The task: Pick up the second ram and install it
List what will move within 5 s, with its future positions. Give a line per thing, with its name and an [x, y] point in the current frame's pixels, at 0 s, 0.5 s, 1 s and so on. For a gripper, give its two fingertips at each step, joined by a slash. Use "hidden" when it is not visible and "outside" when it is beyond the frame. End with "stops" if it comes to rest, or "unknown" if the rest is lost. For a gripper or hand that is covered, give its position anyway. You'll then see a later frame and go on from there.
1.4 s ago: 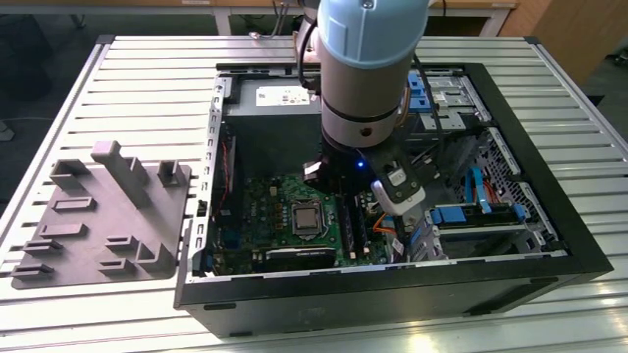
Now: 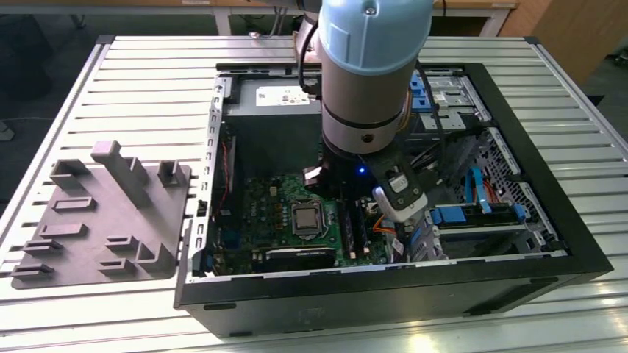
gripper: [349, 207]/[349, 207] [350, 209]/[349, 209] [350, 211]/[350, 211] [350, 212]/[350, 212] [351, 214]/[350, 214] [351, 215]/[351, 215] [351, 216]/[351, 216] [351, 218]/[351, 218] [352, 219]/[351, 219] stops

